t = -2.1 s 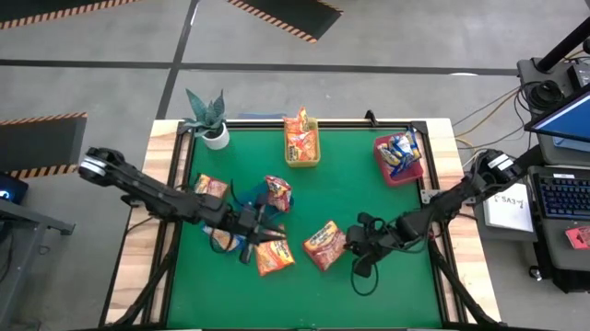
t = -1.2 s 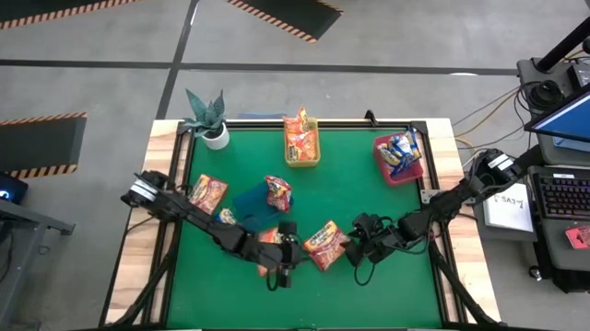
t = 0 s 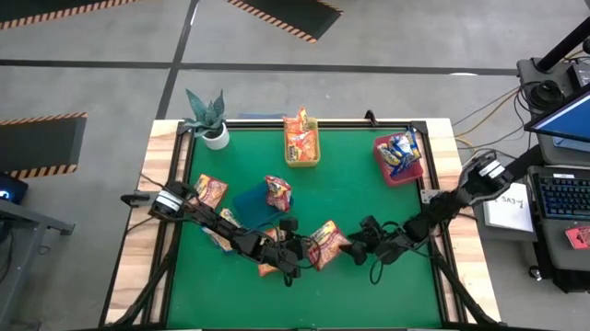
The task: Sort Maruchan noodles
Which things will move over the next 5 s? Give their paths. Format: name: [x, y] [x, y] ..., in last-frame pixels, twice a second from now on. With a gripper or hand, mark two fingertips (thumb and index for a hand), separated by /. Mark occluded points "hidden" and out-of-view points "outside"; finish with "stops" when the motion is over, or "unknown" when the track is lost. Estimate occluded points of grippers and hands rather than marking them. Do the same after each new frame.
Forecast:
dark red noodle packet: [326, 245] [324, 244] [321, 245] [317, 234] [314, 224] [305, 211] [281, 186] [270, 190] [269, 193] [267, 195] [263, 198]
robot's left gripper: [310, 243]/[310, 245] [311, 243]/[311, 245] [311, 243]/[312, 245] [312, 243]/[312, 245] [294, 227]/[294, 230] [272, 208]/[272, 211] [246, 185]/[247, 188] [239, 178]/[241, 181] stops
robot's right gripper: [339, 249]/[346, 240] [326, 251]/[332, 241] [320, 252]/[327, 241] [321, 248]/[324, 242] [320, 237]/[323, 233] [313, 211]/[316, 206] [284, 189]/[289, 184] [269, 195]/[273, 190] [267, 198]/[270, 192] [266, 202]/[272, 191] [283, 206]/[290, 190]

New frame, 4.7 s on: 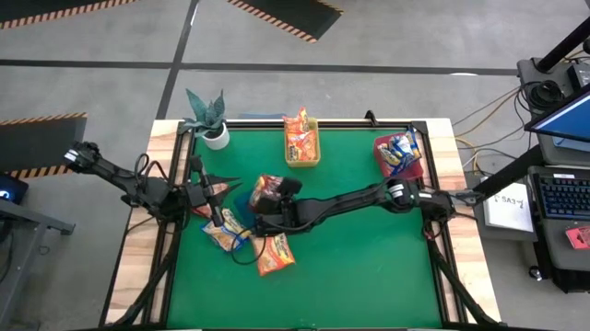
dark red noodle packet: [265, 195] [262, 201] [259, 205] stops
orange noodle packet: [272, 250] [272, 250] [272, 250] [272, 250] [272, 250] [272, 251] [268, 253] [265, 255] [267, 257] [285, 220] [310, 153]
robot's left gripper: [241, 179]/[242, 182] [244, 182]/[245, 185] [260, 198]/[261, 201] [258, 260]/[257, 262] [255, 260]/[254, 263] [257, 261]/[257, 264] [260, 262]/[259, 265] [260, 263]/[259, 265] [253, 261]/[252, 264] [254, 260]/[253, 263] [257, 215]/[257, 218]
robot's right gripper: [270, 201]/[277, 188] [295, 222]/[302, 205] [326, 239]/[333, 223] [305, 254]/[312, 242] [291, 250]/[298, 239] [280, 246]/[287, 235] [268, 257]/[273, 246] [267, 255]/[269, 249] [268, 254]/[269, 253] [288, 236]/[288, 235] [319, 142]/[319, 142]

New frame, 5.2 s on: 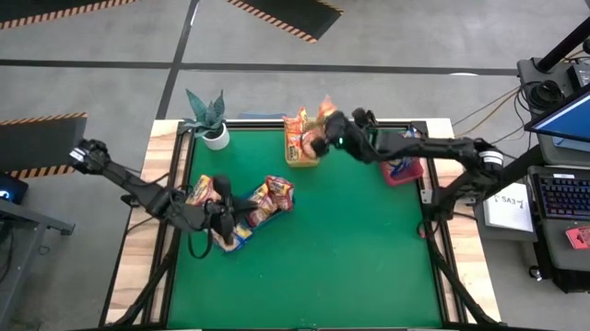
orange noodle packet: [319, 125] [319, 107] [309, 114] [298, 121] [295, 125] stops
human hand: outside outside outside [332, 308]/[333, 296] [332, 309]/[333, 297] [333, 310]/[333, 297] [335, 311]/[335, 298] [340, 314]/[343, 301] [345, 316]/[350, 304] [349, 319]/[357, 307] [354, 322]/[362, 312]
robot's left gripper: [258, 204]/[258, 207] [260, 182]/[260, 184] [259, 174]/[260, 176] [261, 177]/[261, 180] stops
robot's right gripper: [327, 122]/[327, 122] [318, 104]/[318, 104] [296, 115]/[296, 115] [295, 121]/[295, 121] [293, 114]/[293, 114] [298, 125]/[298, 125] [298, 126]/[297, 125] [298, 126]/[298, 118] [301, 127]/[301, 126] [304, 135]/[304, 135] [304, 129]/[304, 129]

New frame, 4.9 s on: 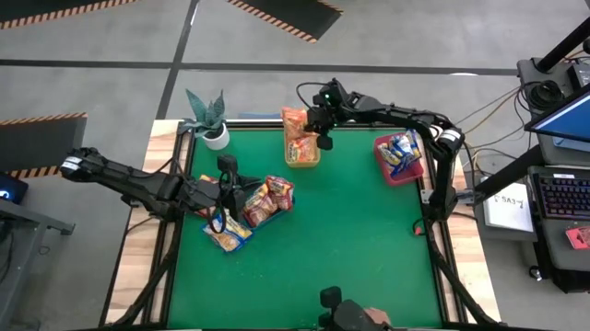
orange noodle packet: [297, 128] [298, 127] [297, 129] [297, 137] stops
human hand: [353, 322]/[361, 311] [358, 325]/[367, 314] [346, 313]/[355, 301] [338, 316]/[345, 304] [333, 322]/[340, 311] outside outside outside outside outside outside
robot's left gripper: [260, 179]/[260, 181] [260, 179]/[260, 182] [260, 179]/[260, 182] [260, 179]/[260, 182] [260, 180]/[260, 182] [260, 179]/[260, 182] [256, 181]/[256, 184] [248, 201]/[248, 204] [215, 251]/[215, 253] [221, 248]/[222, 260] [226, 246]/[227, 257]
robot's right gripper: [305, 129]/[305, 129] [305, 124]/[305, 124] [293, 113]/[293, 113] [290, 124]/[290, 123] [289, 132]/[289, 132] [291, 133]/[291, 133] [303, 156]/[303, 156] [312, 182]/[312, 182] [315, 192]/[315, 192] [316, 202]/[316, 202] [314, 204]/[314, 204]

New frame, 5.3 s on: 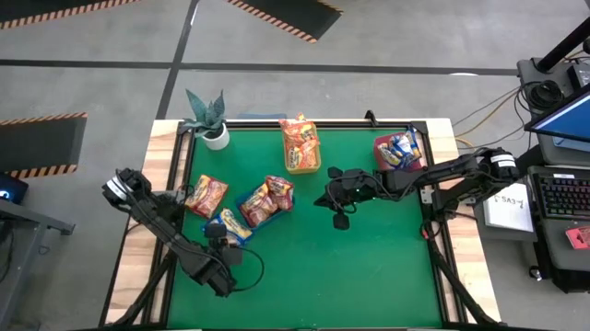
blue noodle packet: [227, 231] [237, 245] [262, 246] [268, 246] [269, 245] [270, 244] [272, 243] [272, 243] [271, 243] [269, 243] [266, 245]
robot's left gripper: [227, 247]/[227, 255] [237, 264]/[237, 264] [275, 254]/[275, 254] [274, 253]/[273, 256] [267, 245]/[264, 253] [245, 254]/[244, 259] [256, 255]/[256, 258] stops
robot's right gripper: [314, 204]/[314, 204] [314, 205]/[314, 205] [318, 226]/[318, 226] [320, 234]/[320, 234] [320, 232]/[320, 232] [320, 241]/[320, 241] [303, 247]/[304, 245] [288, 242]/[295, 233] [281, 243]/[288, 233] [275, 246]/[280, 235] [268, 246]/[271, 239]

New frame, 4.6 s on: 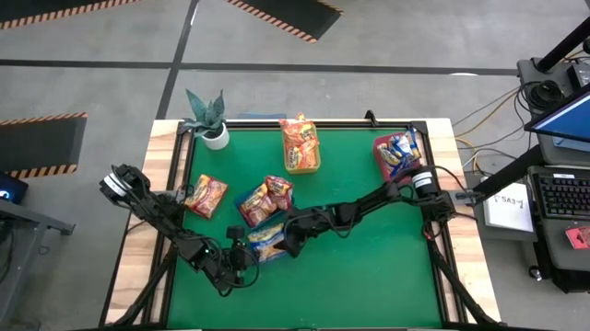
blue noodle packet: [268, 244] [265, 245] [267, 247] [285, 244] [321, 213] [358, 185] [365, 179] [365, 182] [353, 195] [348, 198] [336, 214]
robot's left gripper: [259, 254]/[259, 256] [260, 253]/[260, 256] [255, 258]/[254, 260] [253, 252]/[253, 255] [252, 233]/[252, 236] [256, 220]/[256, 223] [253, 216]/[253, 219] [253, 216]/[253, 219] [253, 216]/[254, 219] [268, 224]/[268, 227] [290, 225]/[290, 228]
robot's right gripper: [274, 246]/[279, 235] [269, 246]/[271, 239] [273, 245]/[273, 244] [287, 242]/[287, 242] [313, 218]/[313, 218] [382, 168]/[382, 168] [371, 172]/[371, 172] [368, 179]/[368, 179] [351, 198]/[351, 198] [356, 194]/[356, 194] [329, 216]/[329, 216]

